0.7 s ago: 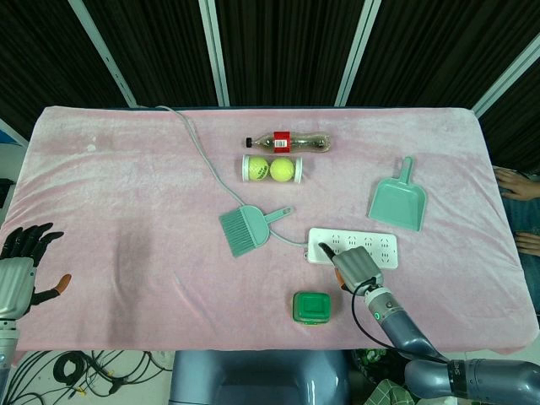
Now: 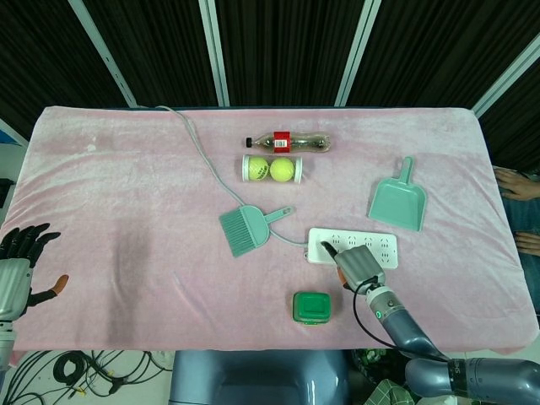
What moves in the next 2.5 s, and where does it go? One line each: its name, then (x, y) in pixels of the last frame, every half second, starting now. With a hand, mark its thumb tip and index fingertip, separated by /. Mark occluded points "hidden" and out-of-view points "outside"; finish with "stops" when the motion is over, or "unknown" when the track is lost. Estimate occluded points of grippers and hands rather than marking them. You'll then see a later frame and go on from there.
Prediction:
right robot hand: (338, 267)/(321, 242) (340, 268)/(323, 244) (341, 270)/(323, 244) (343, 268)/(325, 241) (352, 259)/(339, 228) (390, 263)/(386, 208)
person's left hand: (501, 194)/(496, 182) (511, 235)/(505, 228) (511, 235)/(505, 230) outside outside outside

